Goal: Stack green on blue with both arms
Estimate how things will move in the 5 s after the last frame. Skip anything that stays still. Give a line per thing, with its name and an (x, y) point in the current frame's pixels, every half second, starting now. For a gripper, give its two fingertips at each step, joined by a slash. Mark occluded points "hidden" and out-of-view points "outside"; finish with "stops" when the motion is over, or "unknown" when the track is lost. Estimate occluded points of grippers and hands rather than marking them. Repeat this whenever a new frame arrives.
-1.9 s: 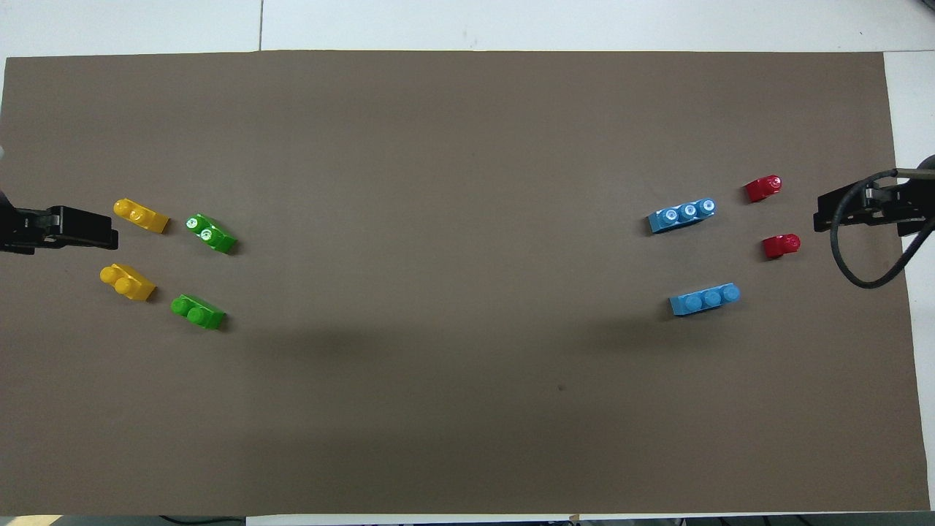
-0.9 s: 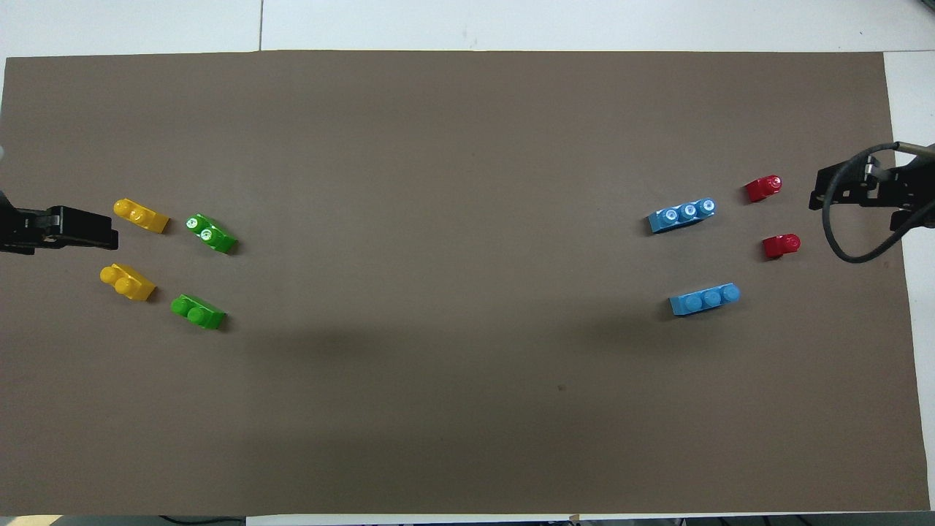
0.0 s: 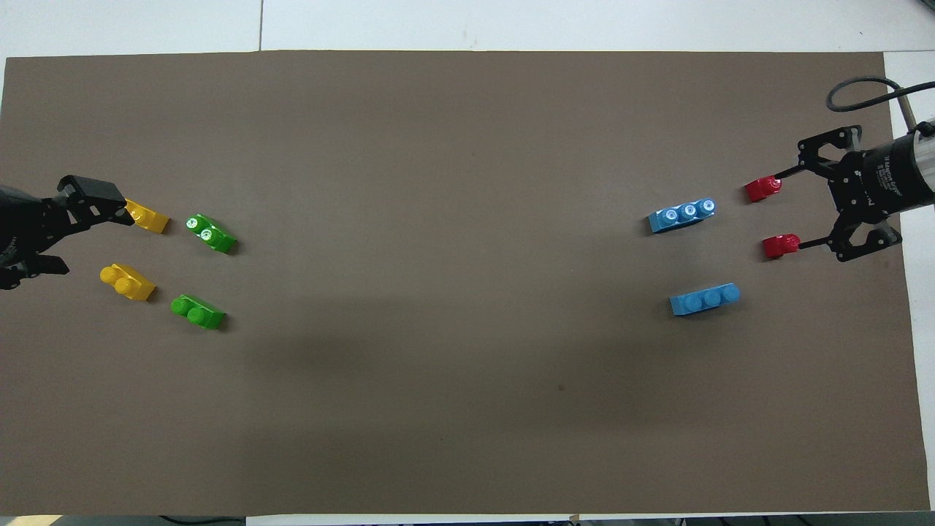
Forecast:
green brick: (210, 232) (210, 232) (210, 232) (210, 232) (210, 232) (210, 232) (210, 232) (211, 232) (211, 231) (236, 215) (297, 202)
long blue brick: (681, 215) (681, 215) (681, 215) (681, 215) (681, 215) (681, 215) (680, 213) (660, 210) (564, 216) (483, 238) (442, 264)
robot's left gripper: (121, 217)/(59, 262) (152, 212)/(112, 267) (186, 211)/(152, 262) (202, 202)/(169, 249) (209, 202)/(177, 246) (213, 206)/(182, 249) (211, 209)/(181, 251) (214, 212)/(188, 251) (211, 225)/(200, 241) (217, 195)/(209, 213) (297, 191)/(295, 212)
robot's right gripper: (803, 241)/(780, 178) (771, 238)/(755, 179) (745, 239)/(735, 184) (730, 234)/(721, 181) (708, 223)/(700, 172) (697, 226)/(689, 176) (693, 218)/(687, 190) (689, 210)/(685, 191) (592, 209)/(589, 188) (485, 251)/(483, 231) (451, 275)/(451, 255)

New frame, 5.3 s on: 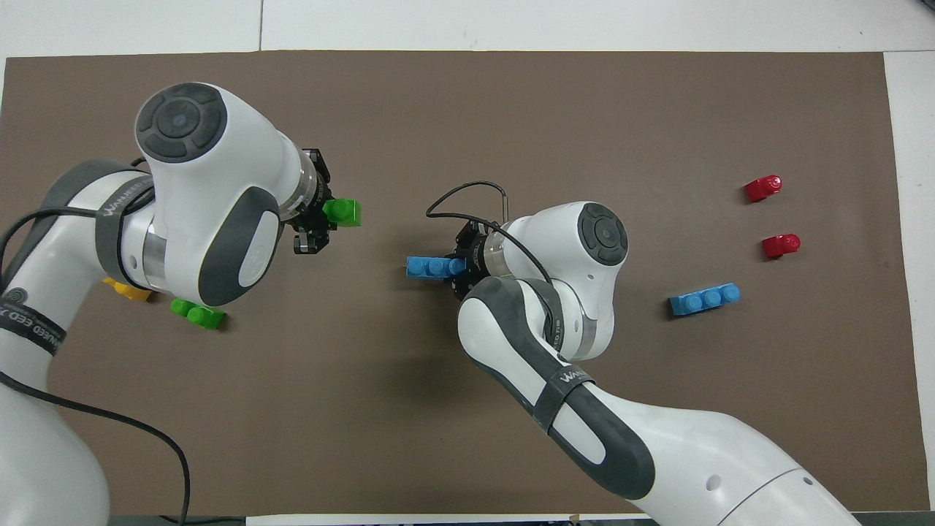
green brick: (337, 212) (378, 243) (399, 256) (424, 277) stops
robot's left gripper: (330, 204)/(330, 225) (373, 237)/(374, 258) (380, 243)/(381, 264) (413, 264)/(414, 284) (425, 279)/(426, 299) (412, 267)/(413, 286) (416, 268)/(417, 287) (421, 268)/(422, 288) (414, 259)/(415, 297) (386, 249)/(389, 306) (350, 242)/(345, 303)
robot's right gripper: (449, 278)/(449, 259) (452, 288)/(452, 269) (453, 290)/(454, 271) (454, 291)/(455, 272) (454, 291)/(456, 272) (454, 291)/(456, 273) (454, 291)/(456, 273) (454, 291)/(455, 273) (463, 300)/(465, 270) (482, 301)/(487, 252) (571, 268)/(567, 215)

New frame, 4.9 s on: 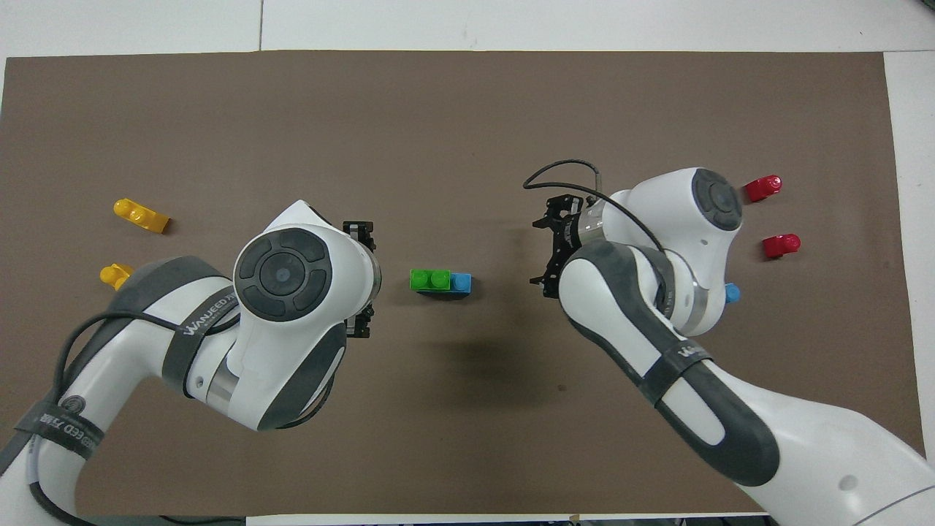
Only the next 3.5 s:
robot's left gripper: (366, 247)/(364, 308) (265, 220)/(244, 282) (151, 226)/(95, 272) (125, 247)/(52, 261) (103, 234)/(24, 243) (110, 219)/(32, 226) stops
robot's right gripper: (536, 278)/(538, 226) (658, 247)/(632, 195) (763, 230)/(704, 206) (859, 239)/(781, 238) (890, 239)/(809, 243) (898, 242)/(816, 244) (902, 242)/(819, 245) (906, 245)/(823, 248)

